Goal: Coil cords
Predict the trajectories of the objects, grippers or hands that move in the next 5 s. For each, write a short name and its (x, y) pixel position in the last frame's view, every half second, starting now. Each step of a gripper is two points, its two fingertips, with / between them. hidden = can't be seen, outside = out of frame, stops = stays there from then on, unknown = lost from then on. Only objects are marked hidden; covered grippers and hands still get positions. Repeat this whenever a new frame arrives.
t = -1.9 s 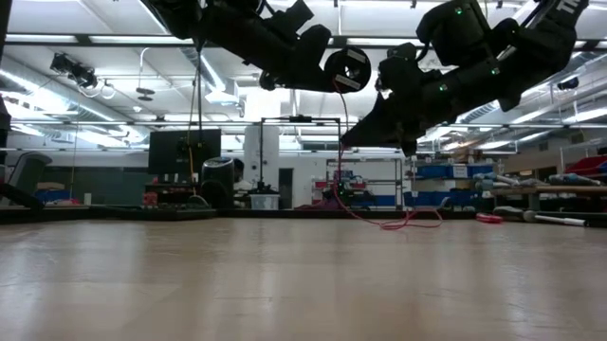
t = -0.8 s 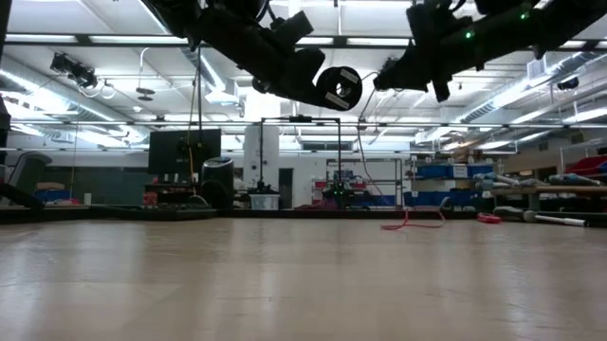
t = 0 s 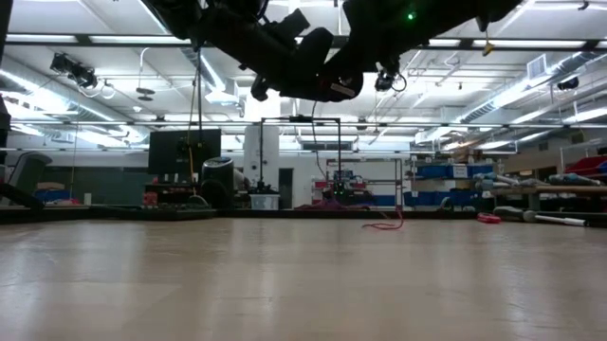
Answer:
black wire spool: (340, 81) (347, 66) (354, 53) (358, 40) (359, 32) (359, 42) (348, 80) (338, 83) (340, 74) (342, 70) (342, 68)
thin red cord: (343, 182) (349, 181) (352, 177) (358, 170) (362, 166) (366, 170) (376, 151) (375, 148) (356, 151) (353, 152) (358, 149)
robot's left gripper: (329, 98)/(329, 98) (340, 88)/(340, 88) (347, 78)/(347, 78) (353, 64)/(353, 64) (356, 54)/(356, 54) (355, 63)/(355, 63) (335, 106)/(335, 106) (329, 109)/(330, 109) (333, 102)/(333, 102) (338, 93)/(338, 93) (338, 95)/(338, 95)
robot's right gripper: (324, 69)/(324, 69) (343, 98)/(344, 98) (352, 116)/(357, 117) (347, 116)/(351, 117) (344, 109)/(347, 109) (362, 129)/(362, 129) (391, 94)/(391, 94) (356, 49)/(356, 49) (334, 66)/(335, 67) (342, 63)/(344, 64) (364, 70)/(367, 72)

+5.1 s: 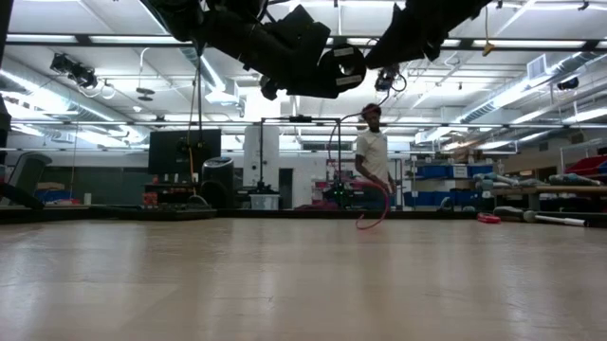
black wire spool: (342, 68) (342, 71) (342, 68) (344, 61) (339, 60) (336, 50) (338, 42) (342, 40) stops
thin red cord: (358, 149) (360, 149) (360, 148) (348, 149) (340, 155) (341, 154) (345, 147) stops
robot's left gripper: (338, 95)/(338, 95) (337, 97)/(337, 97) (338, 94)/(338, 94) (345, 82)/(345, 82) (340, 87)/(340, 87) (346, 75)/(346, 75) (350, 66)/(350, 66) (351, 67)/(351, 66) (349, 71)/(349, 71) (351, 69)/(351, 69) (353, 67)/(353, 67)
robot's right gripper: (366, 63)/(369, 66) (372, 47)/(374, 50) (366, 43)/(366, 44) (347, 28)/(347, 28) (329, 56)/(329, 56) (336, 62)/(336, 61) (340, 51)/(342, 49) (335, 41)/(335, 41) (320, 62)/(320, 62) (356, 95)/(357, 93) (365, 125)/(366, 124)

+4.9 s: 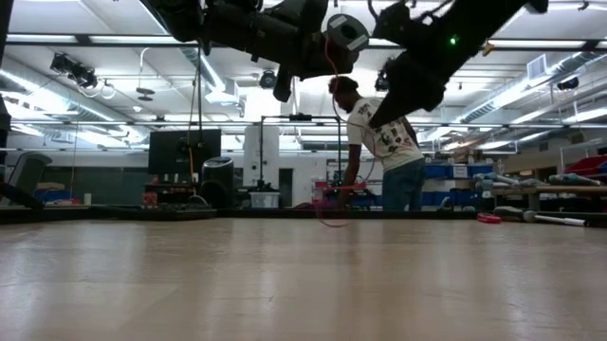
black wire spool: (344, 40) (344, 39) (345, 34) (345, 32) (345, 31) (346, 31) (348, 33) (332, 87) (343, 91) (353, 95) (372, 70)
thin red cord: (344, 146) (345, 145) (342, 143) (342, 142) (342, 142) (347, 142) (358, 144) (375, 135) (368, 118) (361, 101) (353, 107)
robot's left gripper: (353, 67)/(353, 67) (353, 67)/(353, 66) (354, 63)/(354, 63) (356, 59)/(356, 59) (356, 58)/(356, 58) (356, 58)/(357, 58) (357, 60)/(357, 60) (329, 115)/(329, 115) (312, 121)/(312, 121) (338, 122)/(338, 122) (370, 94)/(370, 94)
robot's right gripper: (372, 123)/(373, 121) (362, 128)/(364, 126) (357, 129)/(359, 125) (349, 131)/(351, 126) (349, 127)/(349, 121) (347, 125)/(347, 124) (376, 144)/(376, 144) (394, 106)/(394, 106) (380, 74)/(380, 74) (367, 48)/(367, 48) (360, 56)/(360, 56)

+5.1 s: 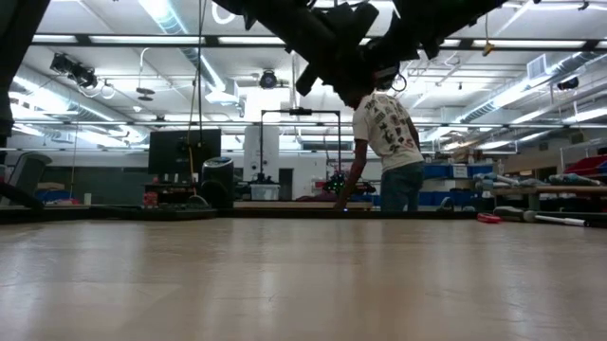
black wire spool: (376, 63) (381, 51) (380, 38) (381, 26) (382, 25) (382, 25) (380, 31) (352, 84) (353, 85) (357, 78) (363, 79)
thin red cord: (351, 109) (380, 112) (385, 108) (386, 102) (385, 101) (384, 101) (399, 107) (395, 87) (376, 90) (356, 93) (346, 101)
robot's left gripper: (372, 91)/(372, 90) (381, 79)/(381, 79) (376, 68)/(376, 68) (383, 56)/(383, 56) (383, 55)/(383, 55) (383, 55)/(383, 55) (381, 61)/(381, 61) (342, 110)/(342, 110) (341, 114)/(341, 114) (350, 107)/(350, 107) (351, 105)/(351, 105)
robot's right gripper: (363, 62)/(363, 62) (384, 80)/(385, 80) (391, 104)/(395, 103) (386, 105)/(390, 106) (385, 105)/(388, 106) (386, 106)/(386, 106) (408, 121)/(408, 121) (412, 74)/(412, 74) (390, 67)/(391, 67) (371, 69)/(372, 71) (370, 79)/(370, 79)

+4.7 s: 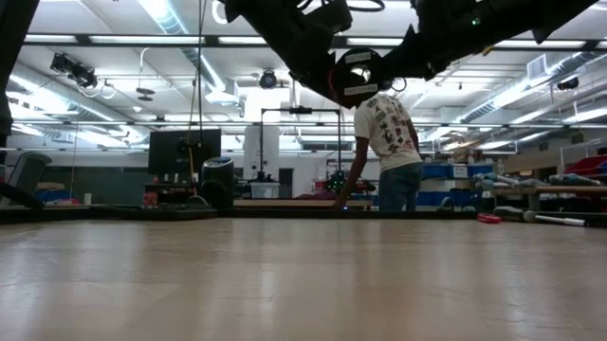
black wire spool: (359, 73) (366, 82) (372, 92) (374, 92) (372, 84) (369, 77) (365, 68) (368, 75) (367, 79) (367, 88) (370, 80)
thin red cord: (347, 94) (346, 105) (344, 116) (346, 126) (348, 130) (355, 130) (366, 131) (397, 120) (404, 106) (379, 76) (363, 87)
robot's left gripper: (352, 105)/(352, 105) (341, 105)/(344, 107) (322, 106)/(324, 108) (329, 121)/(338, 118) (338, 125)/(347, 123) (348, 116)/(348, 116) (364, 126)/(364, 126) (383, 95)/(383, 95) (390, 80)/(390, 80) (394, 70)/(405, 59) (360, 60)/(370, 53)
robot's right gripper: (369, 73)/(369, 74) (375, 84)/(375, 84) (388, 99)/(388, 99) (387, 90)/(387, 90) (385, 84)/(385, 84) (383, 79)/(383, 79) (379, 70)/(379, 70) (384, 81)/(384, 81) (379, 82)/(379, 82) (380, 87)/(380, 87) (388, 89)/(388, 89)

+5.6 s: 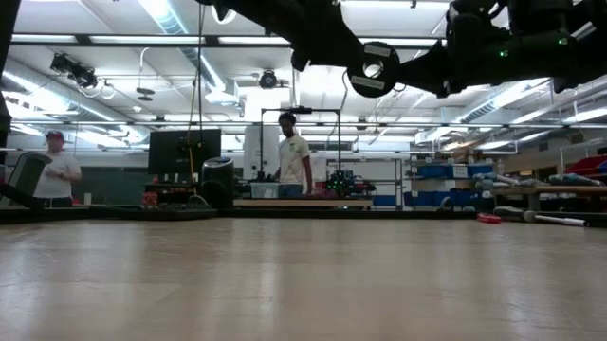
black wire spool: (373, 70) (369, 72) (365, 68) (365, 65) (365, 63) (357, 73) (342, 92) (346, 91) (356, 83) (365, 76) (375, 68)
thin red cord: (344, 99) (357, 108) (376, 129) (379, 128) (381, 127) (377, 115) (367, 98) (362, 68) (365, 67) (369, 66) (372, 64)
robot's left gripper: (361, 65)/(368, 57) (365, 61)/(365, 61) (355, 56)/(355, 56) (359, 47)/(359, 47) (358, 48)/(358, 48) (343, 75)/(343, 75) (331, 87)/(331, 87) (334, 86)/(334, 86) (348, 97)/(348, 97) (365, 68)/(365, 68) (362, 68)/(362, 68)
robot's right gripper: (385, 74)/(385, 74) (385, 62)/(385, 64) (387, 93)/(388, 97) (370, 107)/(370, 110) (364, 124)/(365, 124) (388, 115)/(388, 115) (366, 69)/(366, 69) (360, 44)/(361, 50) (349, 40)/(350, 47) (346, 45)/(347, 51) (353, 53)/(353, 58)

